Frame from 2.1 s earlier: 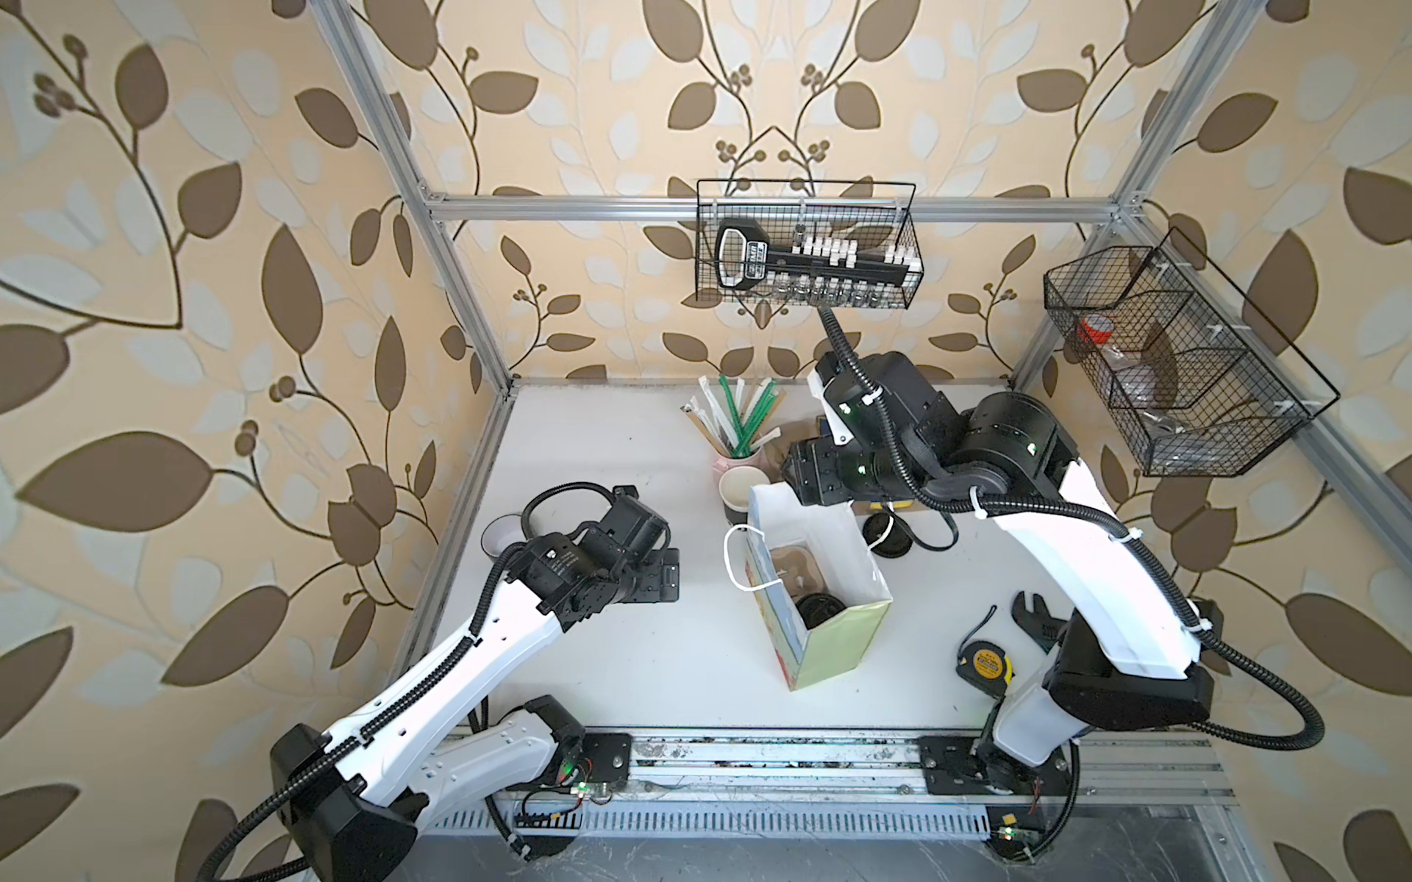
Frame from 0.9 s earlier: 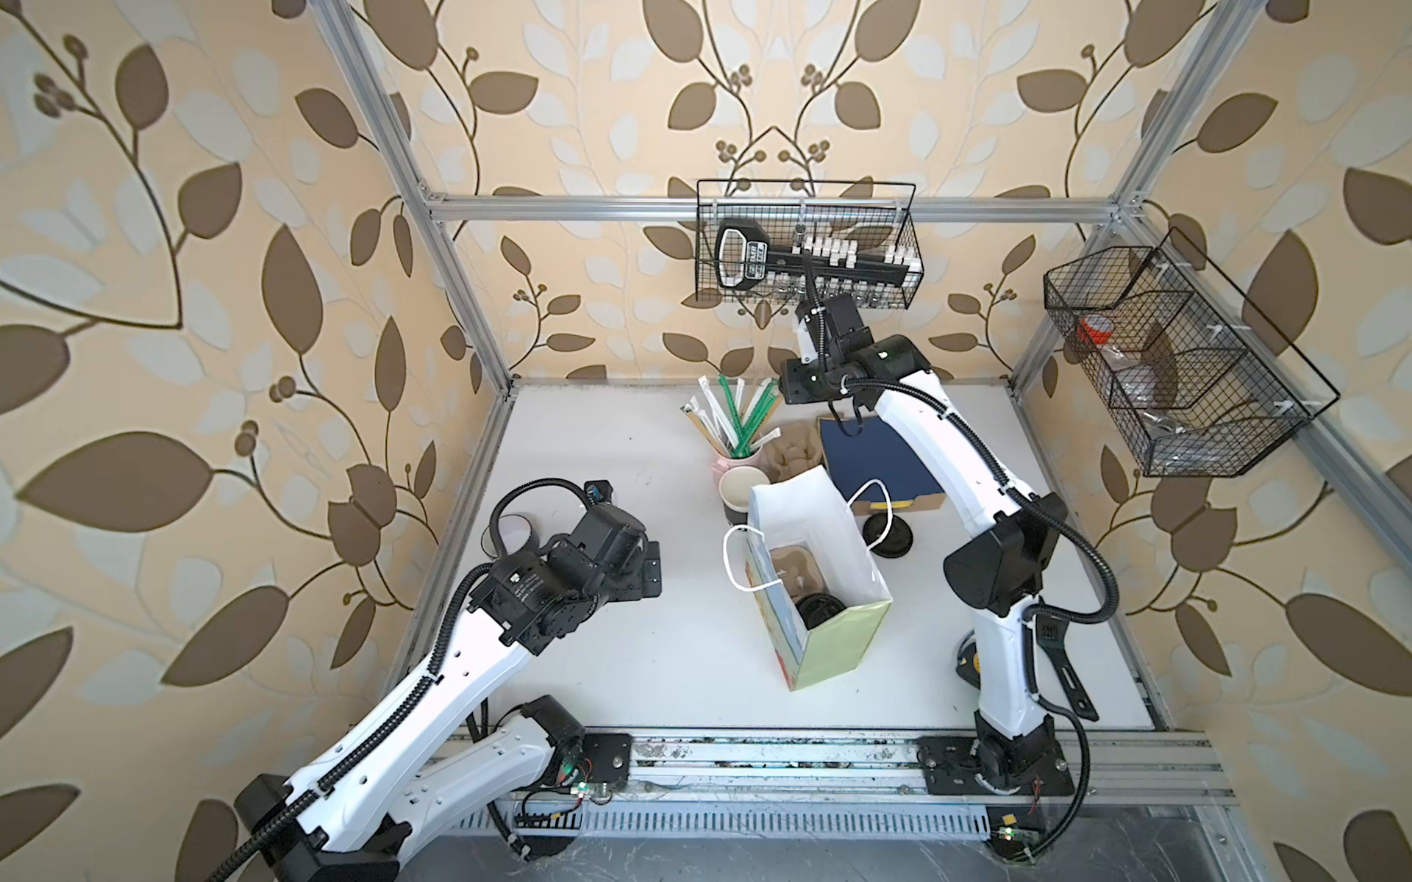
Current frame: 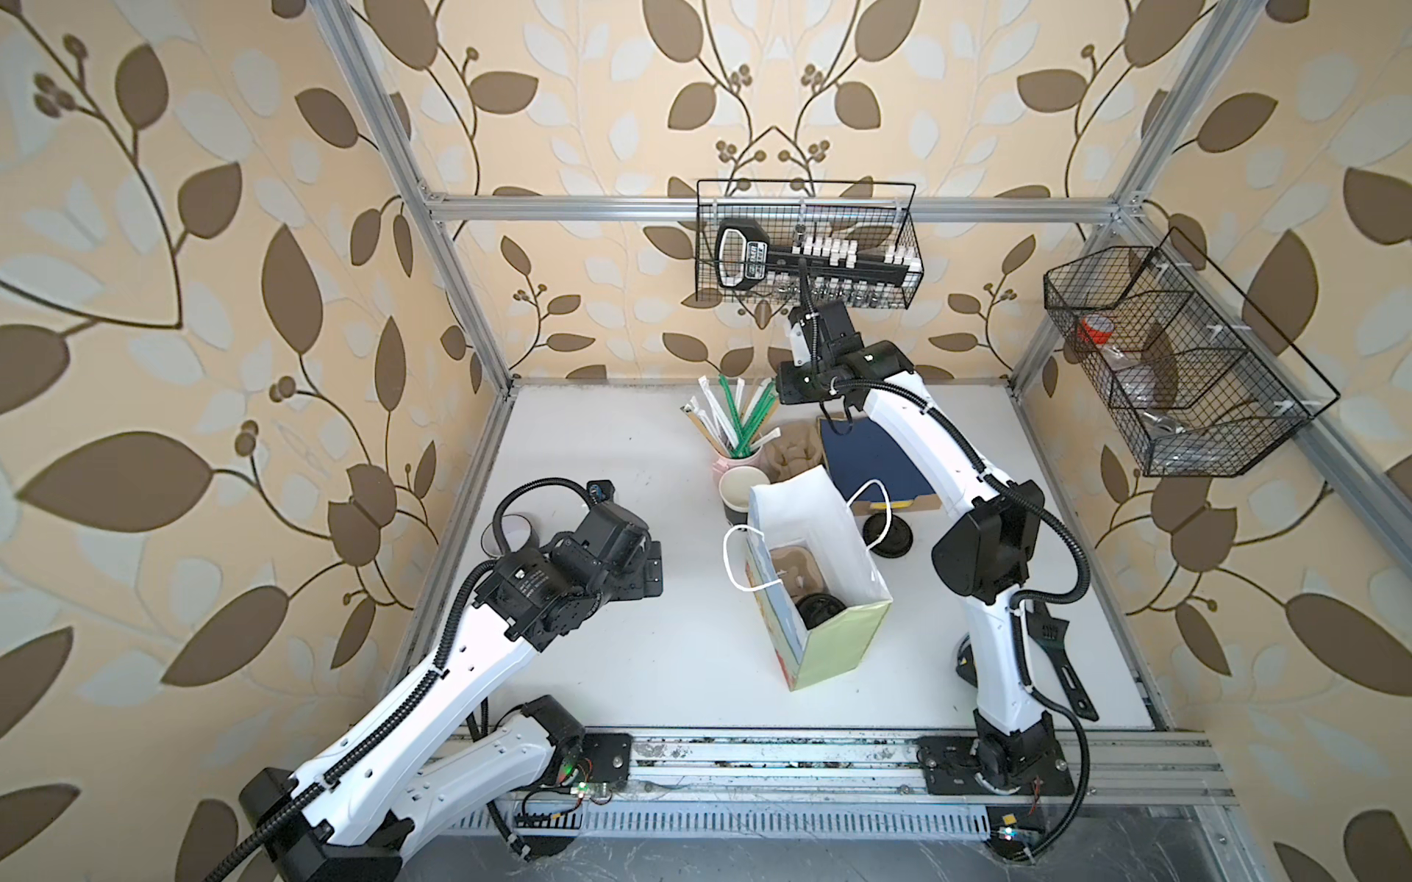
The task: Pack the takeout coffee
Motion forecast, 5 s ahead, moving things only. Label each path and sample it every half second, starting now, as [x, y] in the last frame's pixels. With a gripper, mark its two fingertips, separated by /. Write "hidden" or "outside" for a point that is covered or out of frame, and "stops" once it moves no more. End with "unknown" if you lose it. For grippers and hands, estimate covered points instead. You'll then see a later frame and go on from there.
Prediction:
brown paper-wrapped straw: [761, 419] [761, 419] [765, 413] [781, 389] [802, 391] [812, 451] [821, 498] hidden hidden hidden hidden
robot's right gripper: [778, 385]/[791, 384] [783, 388]/[785, 388] [789, 372]/[791, 372] [807, 342]/[810, 342] [860, 302]/[863, 301] [909, 415]/[911, 414] [859, 482]/[861, 481] [798, 511]/[832, 494] [910, 397]/[968, 408] [876, 435]/[922, 449] [863, 445]/[899, 456]

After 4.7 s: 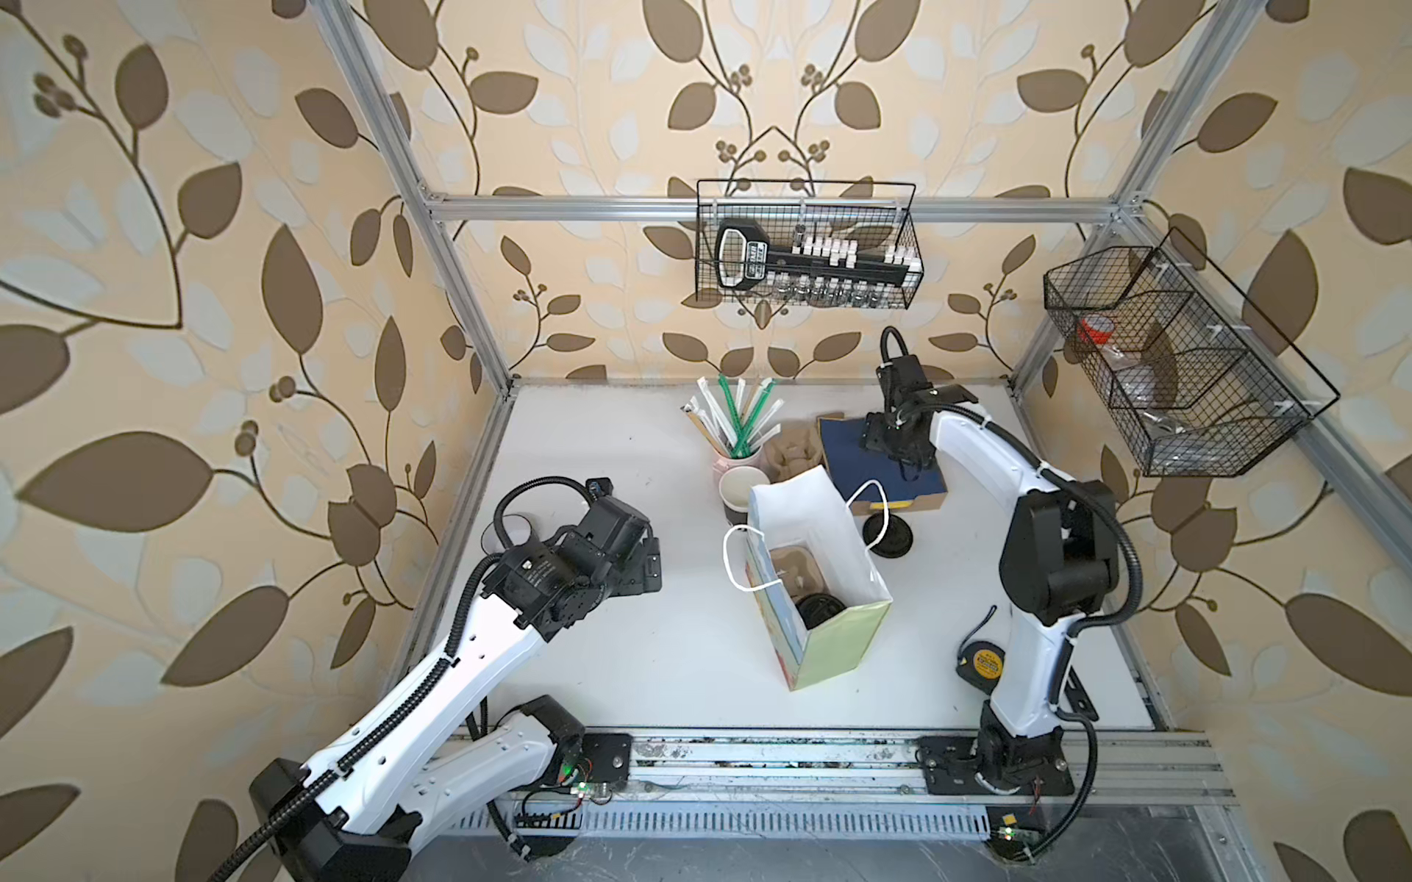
dark blue napkin: [880, 456] [880, 456] [880, 456] [880, 456] [879, 451] [884, 431] [900, 404] [878, 388] [783, 485] [793, 512] [801, 540]
robot's right gripper: [868, 443]/[911, 456] [867, 451]/[899, 461] [872, 453]/[890, 460] [876, 454]/[886, 458] [880, 448]/[882, 449] [889, 423]/[890, 424] [913, 396]/[915, 396] [906, 381]/[909, 381] [815, 482]/[817, 481] [807, 519]/[809, 518] [813, 561]/[815, 560]

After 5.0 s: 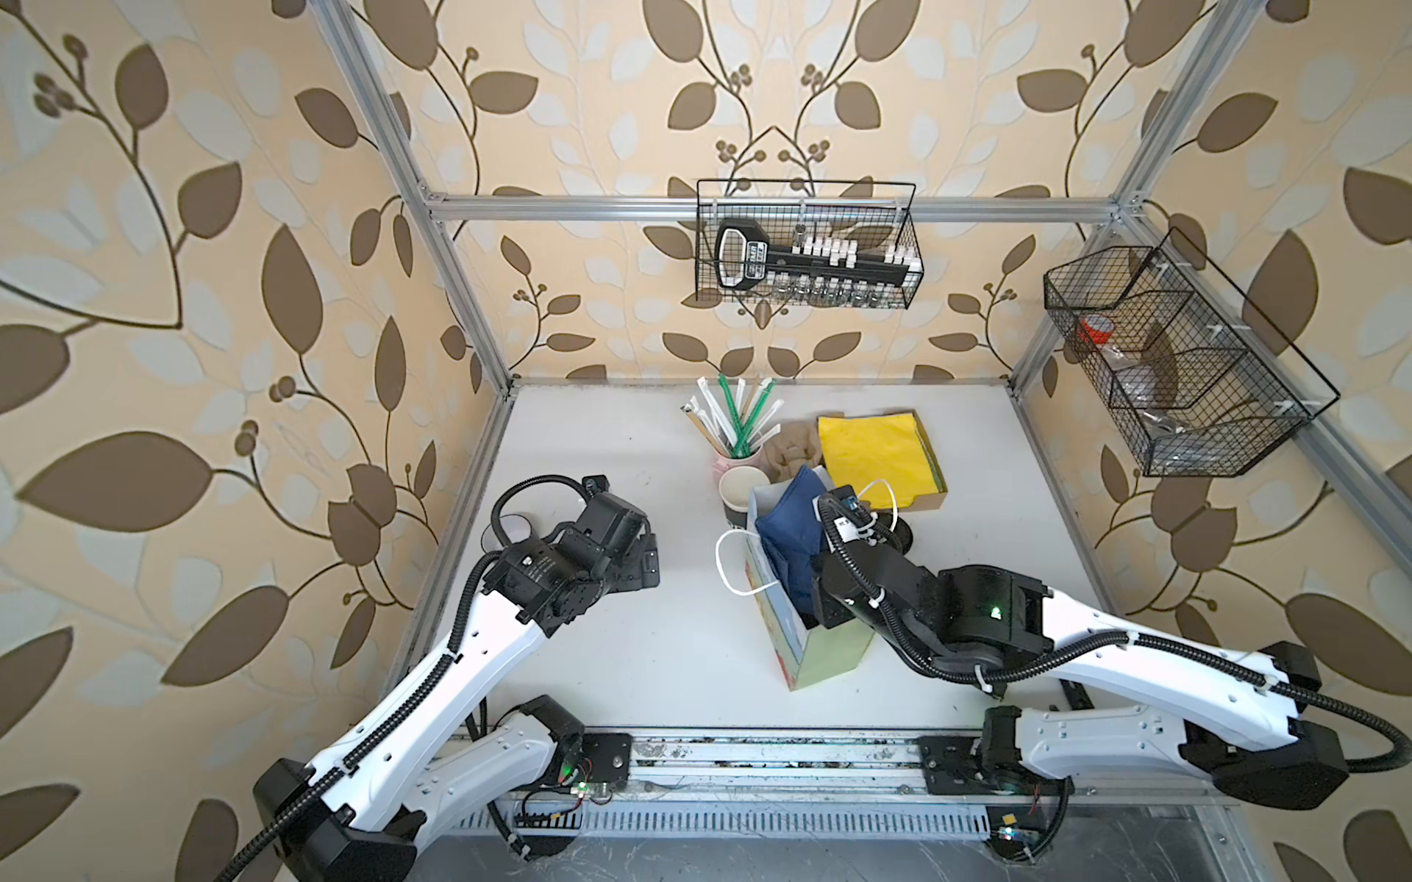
robot's left gripper: [583, 562]/[647, 555] [584, 562]/[648, 556] [584, 562]/[647, 555] [583, 561]/[647, 554] [581, 562]/[645, 554] [572, 556]/[634, 541] [573, 547]/[635, 532] [572, 540]/[634, 529] [572, 538]/[634, 527] [564, 531]/[625, 519] [549, 516]/[606, 502]
robot's right gripper: [813, 561]/[815, 560] [807, 551]/[827, 545] [797, 527]/[812, 523] [832, 485]/[880, 472] [918, 463]/[990, 462] [962, 470]/[1029, 491] [959, 488]/[1022, 510] [966, 493]/[1027, 518] [964, 484]/[1022, 507] [954, 493]/[1015, 508] [936, 517]/[995, 526]

